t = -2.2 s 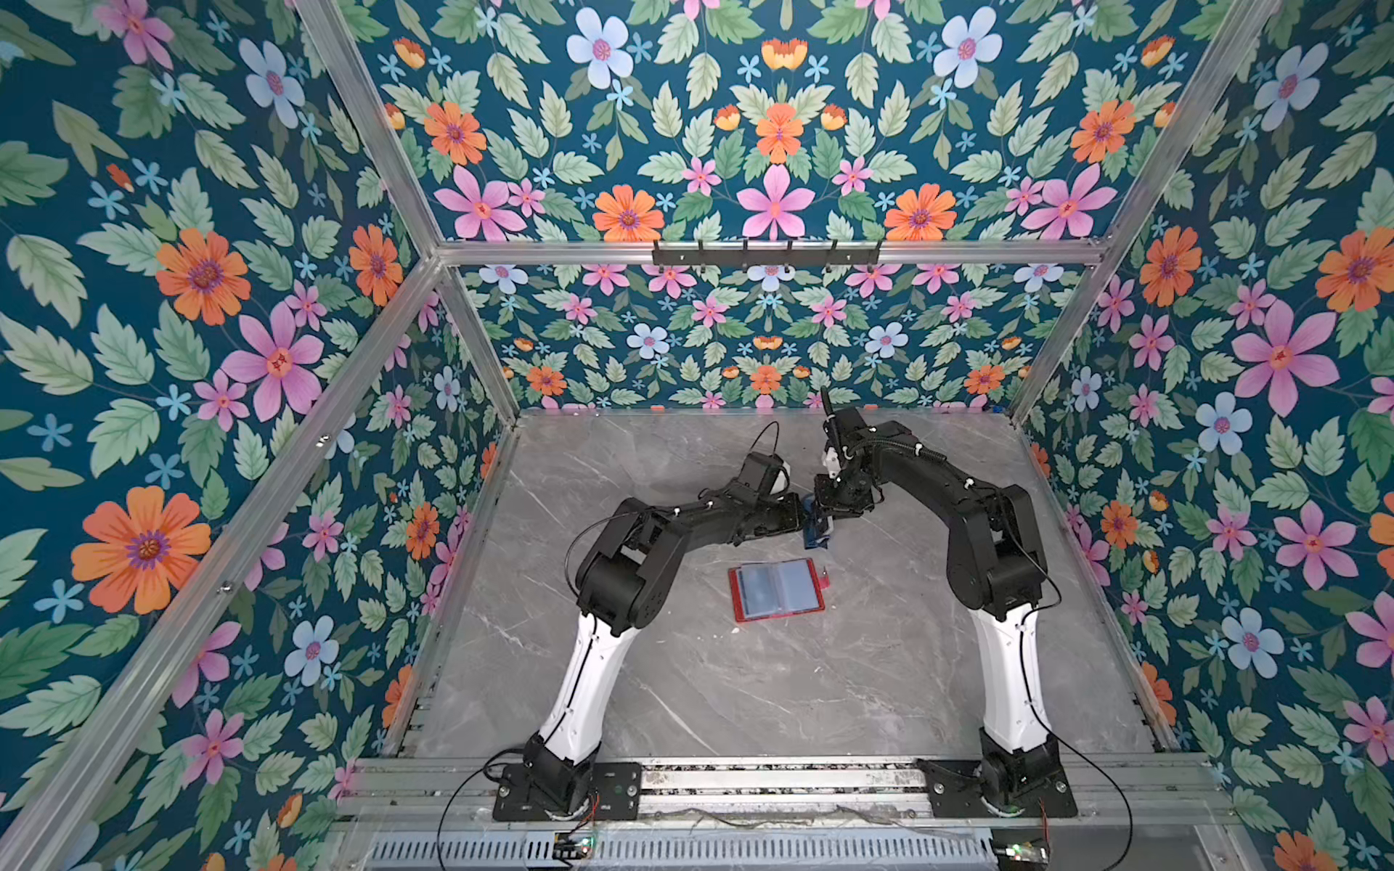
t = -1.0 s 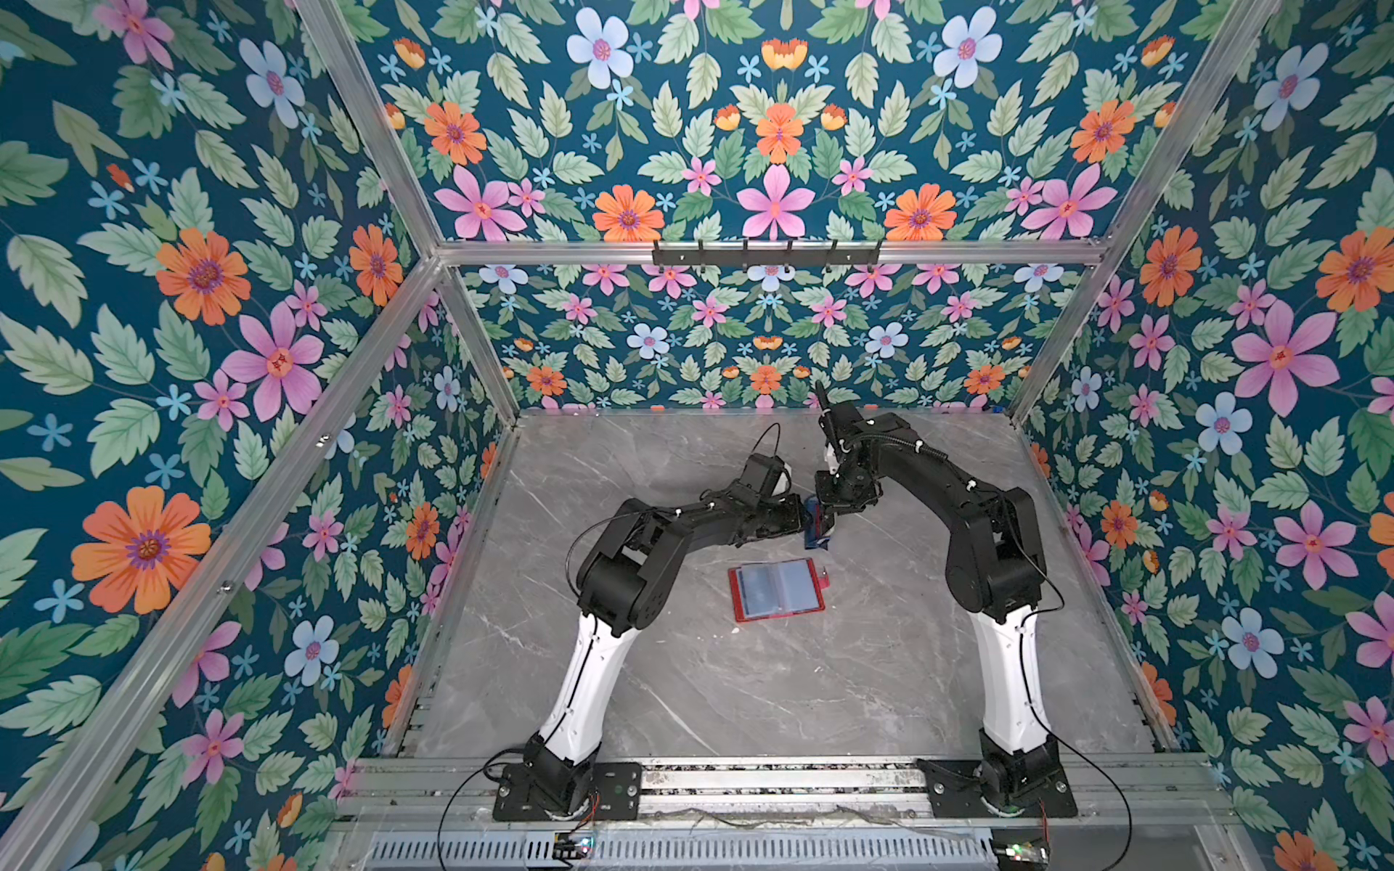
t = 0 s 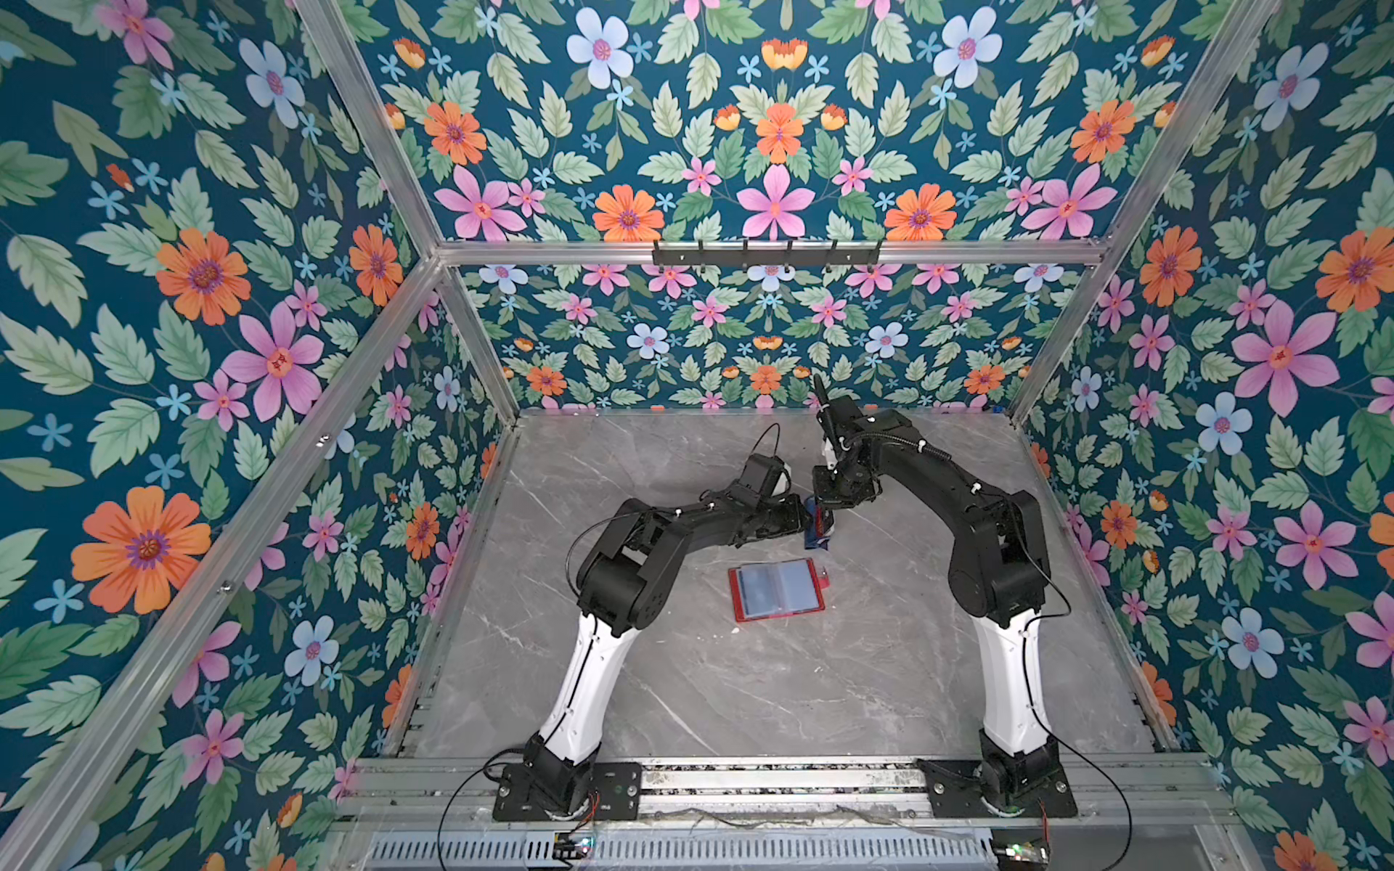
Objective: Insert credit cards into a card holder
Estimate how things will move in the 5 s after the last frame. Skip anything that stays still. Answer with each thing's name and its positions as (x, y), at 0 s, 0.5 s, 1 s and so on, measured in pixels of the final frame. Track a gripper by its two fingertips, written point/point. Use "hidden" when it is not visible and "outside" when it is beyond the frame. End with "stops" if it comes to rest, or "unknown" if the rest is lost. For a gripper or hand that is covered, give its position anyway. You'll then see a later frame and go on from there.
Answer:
black credit card: (826, 520) (832, 514) (835, 534) (822, 564) (801, 580) (793, 582) (787, 584) (784, 584) (783, 586) (786, 584) (795, 583)
robot's left gripper: (802, 521)/(810, 519) (802, 514)/(815, 511) (777, 508)/(793, 507) (721, 563)/(737, 562) (719, 593)/(730, 590) (728, 595)/(736, 593) stops
robot's right gripper: (829, 505)/(830, 505) (834, 499)/(835, 499) (838, 521)/(839, 522) (819, 557)/(820, 557) (800, 578)/(800, 578) (792, 578)/(792, 578) (789, 579)/(790, 580) (785, 579)/(786, 580) (787, 581)/(787, 581) (784, 582)/(785, 583) (796, 579)/(797, 579)

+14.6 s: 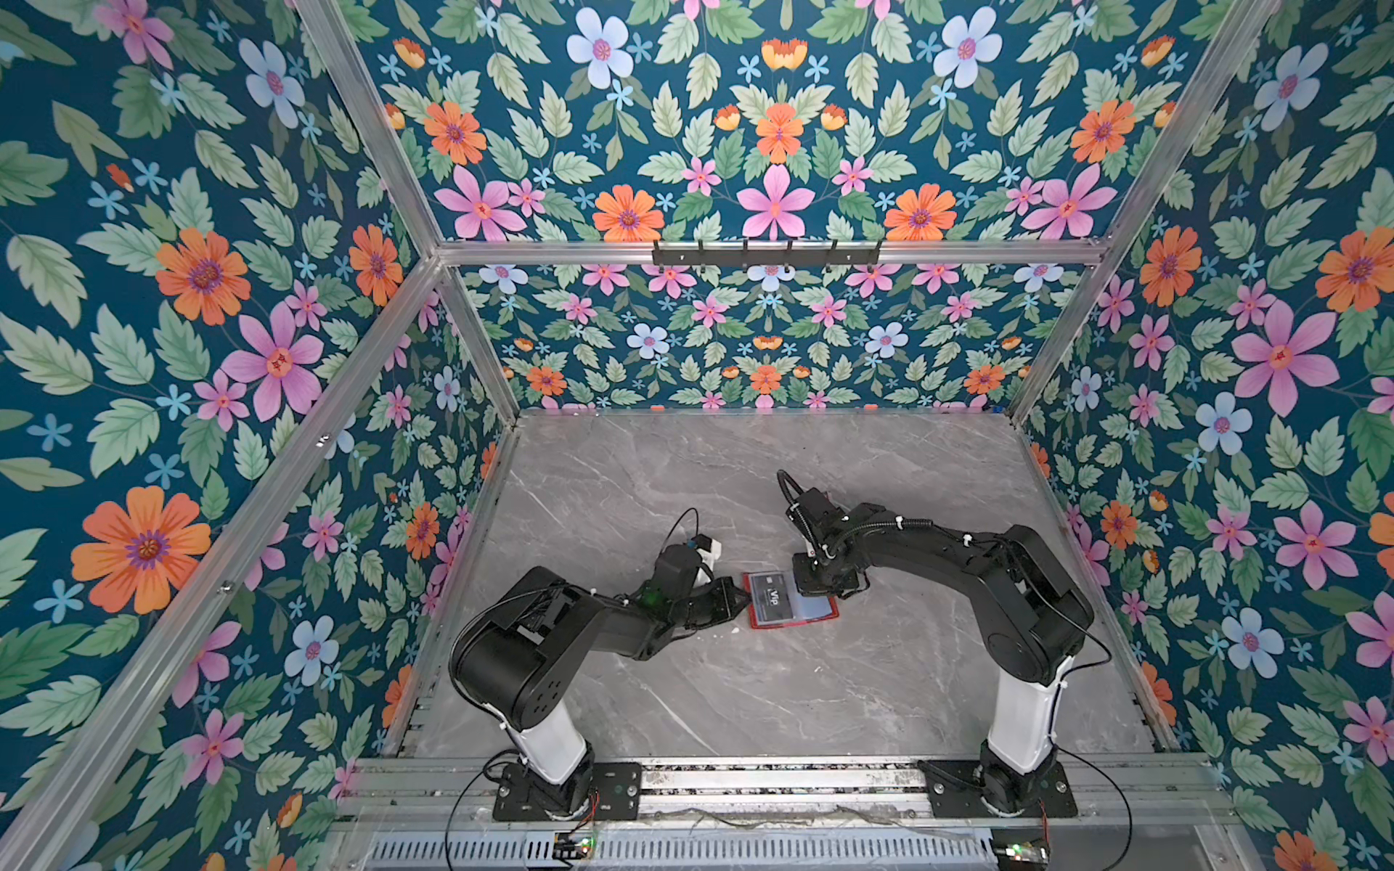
robot's left gripper: (750, 599)/(751, 598) (756, 591)/(756, 591) (751, 588)/(751, 588) (750, 590)/(750, 590) (760, 585)/(769, 584) (786, 582)/(799, 581) (802, 579)/(818, 578) (805, 585)/(809, 585) stops
robot's right gripper: (808, 595)/(815, 594) (805, 584)/(826, 584) (826, 576)/(851, 575) (834, 583)/(842, 582) (838, 589)/(840, 589) (836, 589)/(838, 589) (841, 589)/(843, 589) (842, 587)/(844, 587) (826, 583)/(828, 583) (803, 585)/(821, 588) (821, 571)/(839, 574)

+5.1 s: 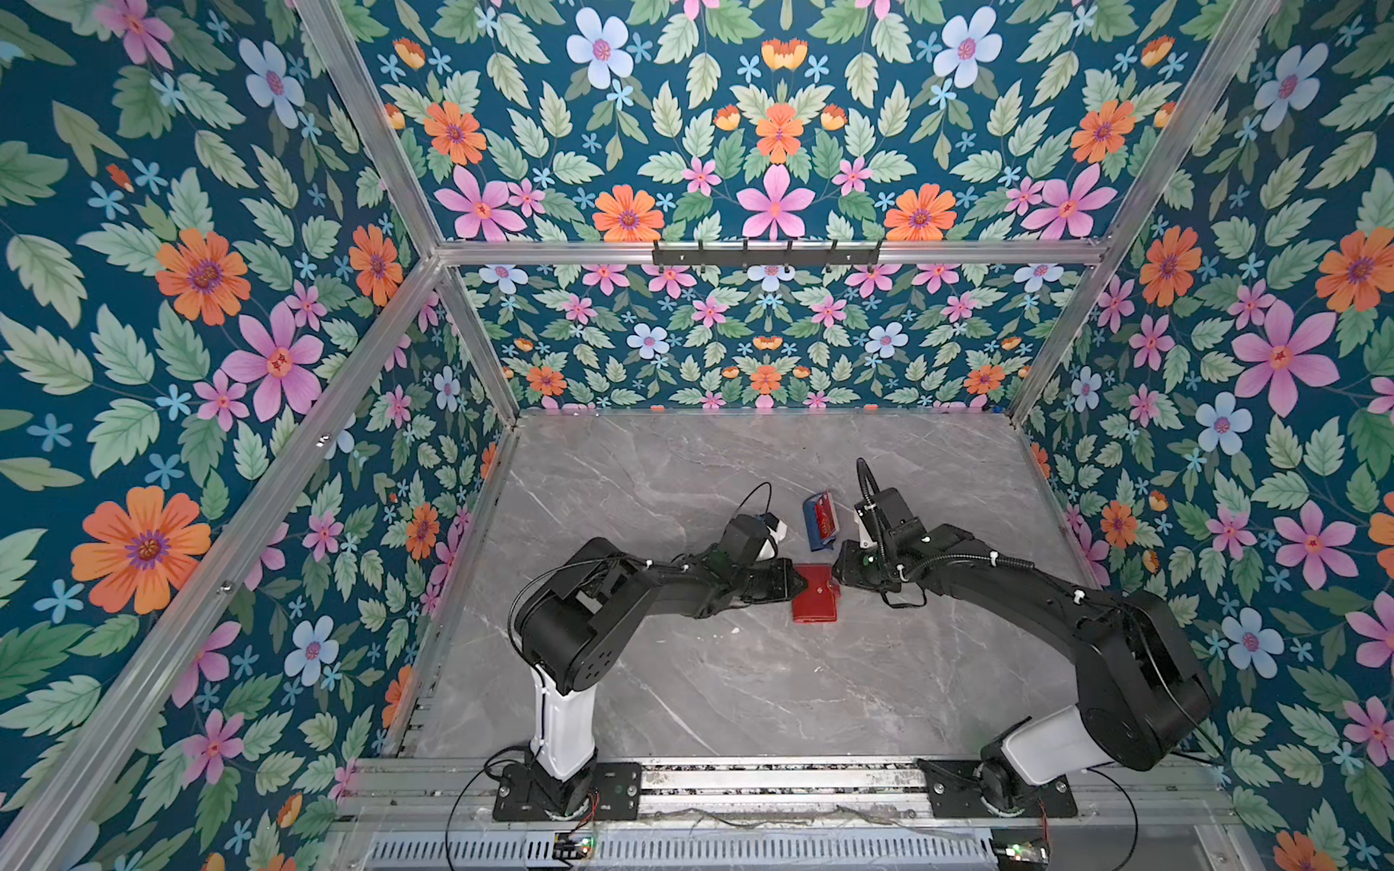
robot's right gripper: (832, 572)/(848, 575) (835, 582)/(850, 586) (832, 589)/(846, 592) (829, 589)/(842, 592) (828, 588)/(841, 592) (829, 581)/(846, 585) (828, 582)/(846, 587) (831, 581)/(841, 583) (815, 581)/(820, 582) (814, 587)/(818, 589) (821, 590)/(827, 591)

